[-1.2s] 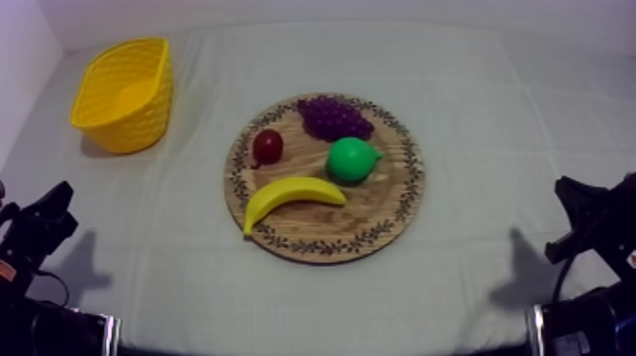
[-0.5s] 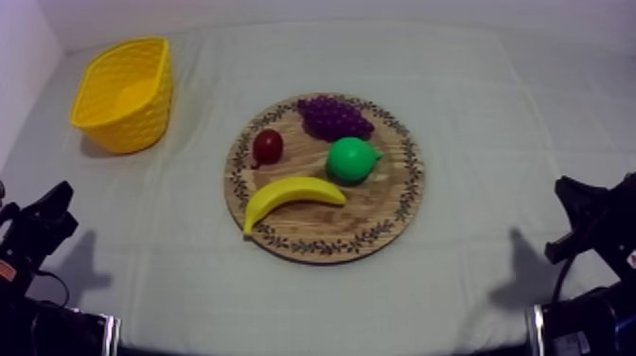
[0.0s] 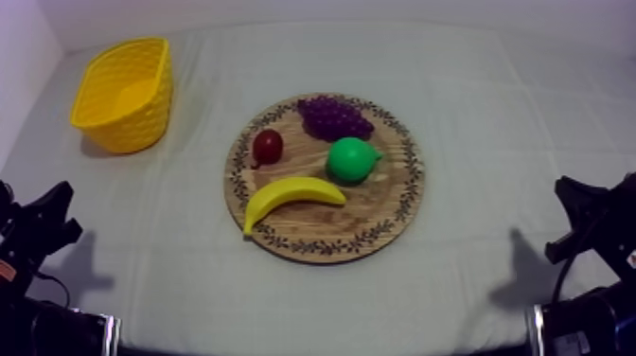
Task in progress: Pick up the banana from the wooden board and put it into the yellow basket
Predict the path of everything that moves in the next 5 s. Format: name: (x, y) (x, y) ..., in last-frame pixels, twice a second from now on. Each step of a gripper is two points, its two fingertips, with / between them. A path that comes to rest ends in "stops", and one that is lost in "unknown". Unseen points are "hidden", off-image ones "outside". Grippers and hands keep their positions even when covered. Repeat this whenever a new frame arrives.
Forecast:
robot's left gripper: (70, 188)/(70, 188) (64, 152)/(64, 152) (82, 11)/(82, 11) (248, 86)/(248, 87) (253, 151)/(254, 152) (244, 155)/(251, 166) (233, 130)/(270, 186) (245, 144)/(278, 192) (252, 164)/(282, 203) (262, 177)/(289, 209) (272, 194)/(290, 213)

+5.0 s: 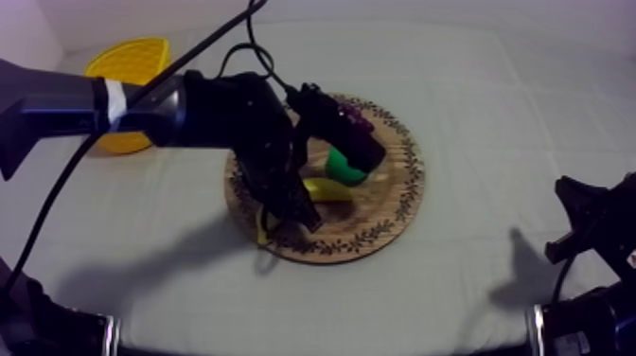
yellow banana: (302, 200) (246, 108) (190, 17) (147, 46) (113, 73) (118, 90) (124, 101) stops
robot's left gripper: (272, 194)/(290, 213) (260, 158)/(279, 173) (176, 22)/(197, 33) (100, 37)/(118, 41) (101, 83)/(119, 85) (104, 98)/(124, 98) (105, 96)/(128, 97) (112, 85)/(113, 85) (88, 137)/(88, 137) (77, 204)/(77, 204) (59, 191)/(59, 191)

